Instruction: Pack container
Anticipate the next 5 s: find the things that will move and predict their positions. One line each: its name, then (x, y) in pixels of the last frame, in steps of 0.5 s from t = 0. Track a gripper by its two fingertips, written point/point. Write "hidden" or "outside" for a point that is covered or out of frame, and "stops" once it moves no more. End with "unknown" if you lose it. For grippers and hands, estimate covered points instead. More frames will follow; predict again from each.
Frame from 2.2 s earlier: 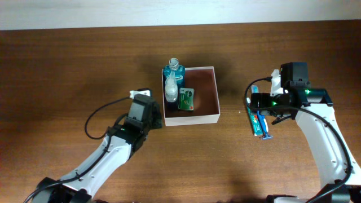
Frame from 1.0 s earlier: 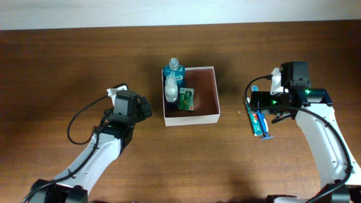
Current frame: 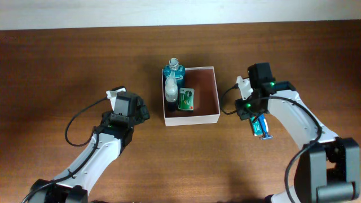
toothpaste tube: (254, 117) (254, 117) (254, 117) (254, 117) (254, 117) (254, 117) (253, 117) (253, 117) (253, 119) (230, 104) (201, 85)
robot's right gripper: (239, 112)/(248, 109) (239, 104)/(252, 100) (243, 105)/(255, 102) (246, 106)/(258, 104) (245, 107)/(254, 105) (245, 106)/(254, 104) (242, 108)/(252, 106) (245, 108)/(249, 107) (247, 110)/(249, 110) (242, 73)/(243, 73) (194, 67)/(196, 66)

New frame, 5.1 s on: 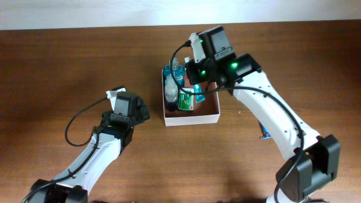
toothpaste tube: (195, 81) (196, 86) (197, 91) (198, 96) stops
blue and white toothbrush: hidden hidden hidden hidden (261, 108) (261, 108) (261, 108) (259, 109) (256, 97) (235, 74) (202, 80)
blue razor: (263, 125) (263, 125) (263, 125) (263, 125) (263, 125) (263, 125) (263, 125) (262, 125) (255, 126) stops
robot's right gripper: (189, 69)/(191, 69) (191, 76)/(191, 76) (195, 81)/(196, 81) (192, 83)/(201, 81) (231, 76)/(244, 76) (257, 97)/(269, 99) (253, 105)/(261, 104) (256, 106)/(257, 106) (259, 90)/(259, 90) (227, 71)/(227, 71) (200, 76)/(200, 76)

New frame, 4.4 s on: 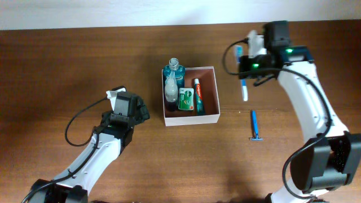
blue and white toothbrush: (242, 73) (209, 78) (200, 85) (197, 92) (195, 96) stops
robot's right gripper: (238, 71)/(238, 71) (202, 75)/(203, 75) (199, 82)/(199, 82) (196, 86)/(207, 83) (234, 99)/(247, 98) (248, 119)/(262, 120) (249, 123)/(262, 123) (253, 125)/(258, 125) (254, 118)/(254, 118) (252, 97)/(257, 97) (247, 128)/(263, 130)

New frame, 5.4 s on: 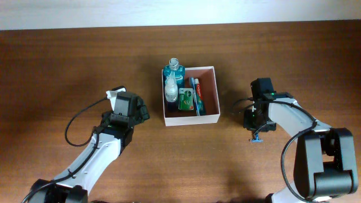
blue razor: (255, 127) (256, 127) (252, 113) (219, 85) (202, 89) (199, 99) stops
robot's right gripper: (252, 127)/(257, 127) (254, 127)/(254, 127) (250, 113)/(250, 113) (222, 70)/(222, 70) (196, 80)/(200, 79) (202, 82)/(217, 80) (244, 87)/(275, 83) (276, 135)/(313, 132) (272, 134)/(307, 132) (271, 143)/(306, 142) (269, 141)/(304, 141)

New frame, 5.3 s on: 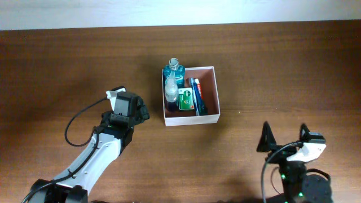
robot's left gripper: (115, 114)/(140, 105) (115, 114)/(140, 105) (115, 114)/(140, 105) (115, 114)/(140, 105) (115, 114)/(140, 105) (115, 112)/(140, 104) (103, 100)/(131, 89) (77, 131)/(107, 117) (75, 144)/(101, 129) (80, 136)/(103, 123) (82, 133)/(111, 126)
robot's right gripper: (266, 122)/(297, 125) (265, 117)/(295, 119) (255, 124)/(285, 123) stops

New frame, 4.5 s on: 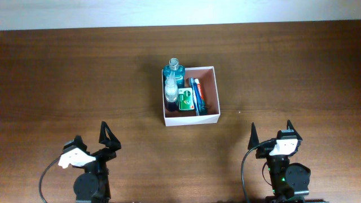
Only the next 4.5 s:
robot's left gripper: (80, 136)/(103, 123) (82, 133)/(111, 126) (82, 132)/(114, 127) stops

